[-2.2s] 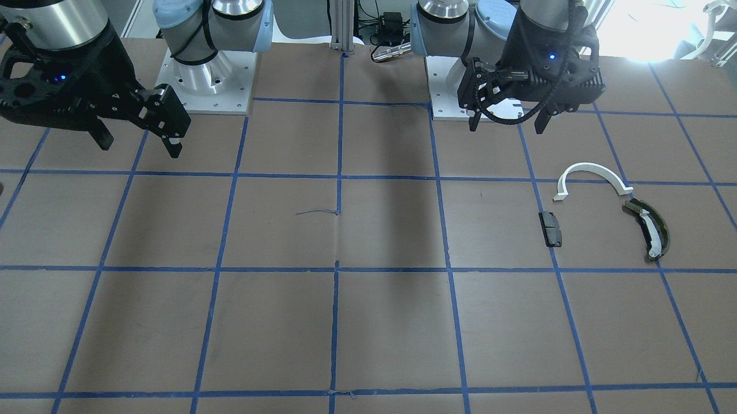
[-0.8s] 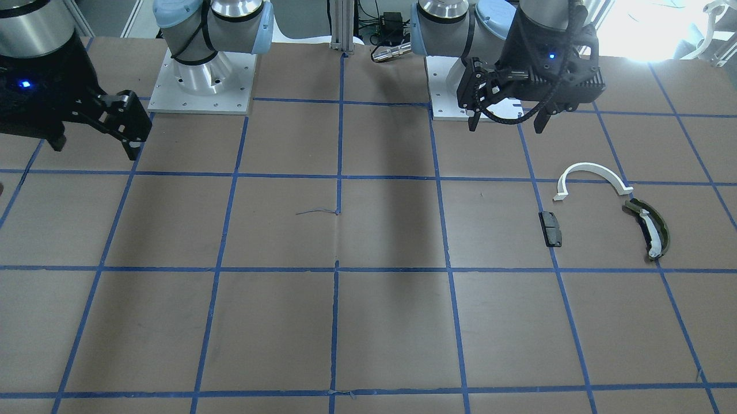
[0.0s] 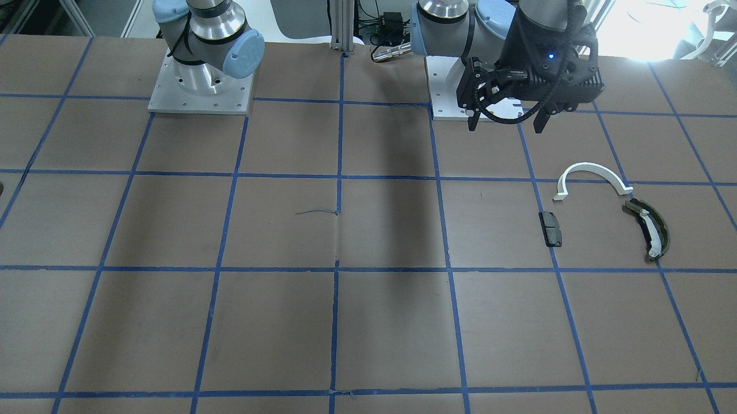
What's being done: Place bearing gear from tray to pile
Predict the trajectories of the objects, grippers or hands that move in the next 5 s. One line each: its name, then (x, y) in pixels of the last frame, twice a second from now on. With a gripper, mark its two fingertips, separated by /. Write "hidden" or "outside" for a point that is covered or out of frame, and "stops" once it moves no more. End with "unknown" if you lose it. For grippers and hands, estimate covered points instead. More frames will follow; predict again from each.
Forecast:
robot's right gripper: outside outside outside outside outside outside outside outside outside (55, 206)/(40, 205) (218, 214)/(205, 212)

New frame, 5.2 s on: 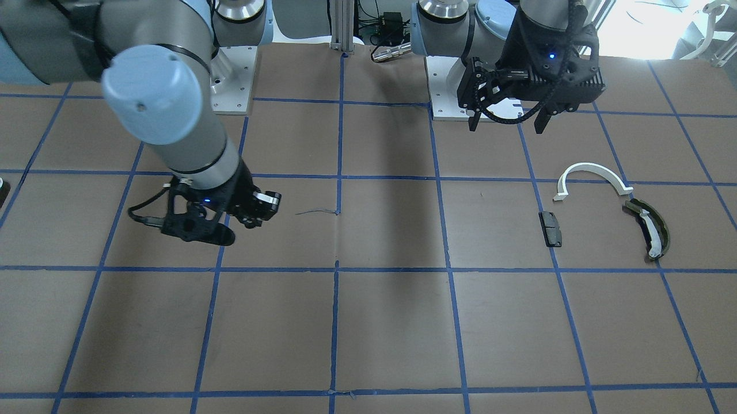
robot's left gripper: (535, 129)/(474, 127) (534, 129)/(474, 127) (535, 129)/(474, 127) (532, 132)/(472, 130) (482, 153)/(423, 149) (400, 221)/(349, 221) (355, 248)/(309, 250) (365, 263)/(322, 264) (377, 272)/(336, 273) (371, 274)/(332, 274) (363, 272)/(339, 272)
robot's right gripper: (259, 219)/(246, 217) (333, 244)/(321, 242) (351, 255)/(340, 254) (354, 260)/(321, 258) (276, 244)/(226, 246) (90, 224)/(27, 229) outside outside outside outside outside

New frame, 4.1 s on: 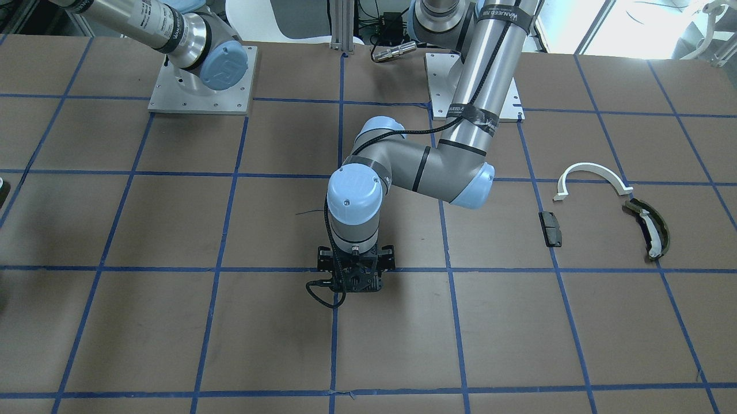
robot's left gripper: (377, 273)/(336, 274) (370, 273)/(332, 273) (361, 272)/(341, 272) (364, 273)/(353, 273) (473, 277)/(462, 275) (584, 256)/(572, 253) (616, 250)/(605, 247) (623, 245)/(596, 237) (641, 246)/(601, 235) (626, 260)/(583, 245) (551, 267)/(507, 254)
robot's right gripper: outside outside outside outside outside outside (119, 207)/(105, 205) (296, 238)/(286, 235) (330, 242)/(320, 240) (337, 253)/(306, 247) (298, 262)/(248, 250)

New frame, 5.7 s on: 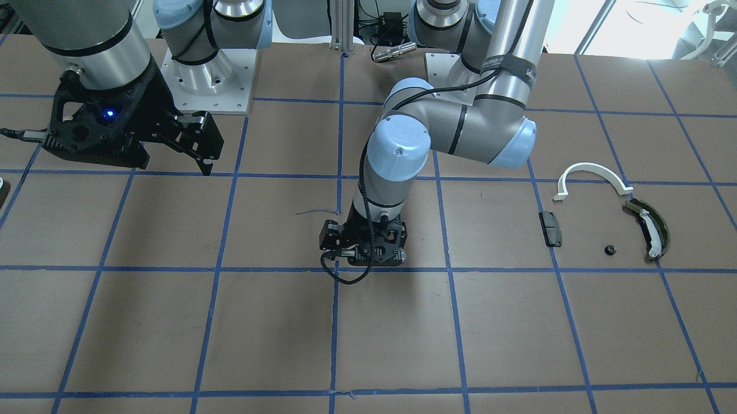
small black bearing gear: (328, 253) hidden hidden hidden hidden hidden hidden hidden (590, 251) stops
robot's left gripper: (380, 257)/(336, 256) (352, 251)/(311, 253) (352, 253)/(315, 255) (338, 256)/(323, 256) (341, 257)/(331, 257) (472, 268)/(461, 265) (579, 252)/(569, 249) (604, 251)/(594, 248) (607, 252)/(593, 247) (629, 248)/(598, 239) (584, 223)/(550, 213)
robot's right gripper: (208, 171)/(148, 164) (201, 171)/(138, 166) (207, 157)/(146, 153) (216, 151)/(156, 147) stops

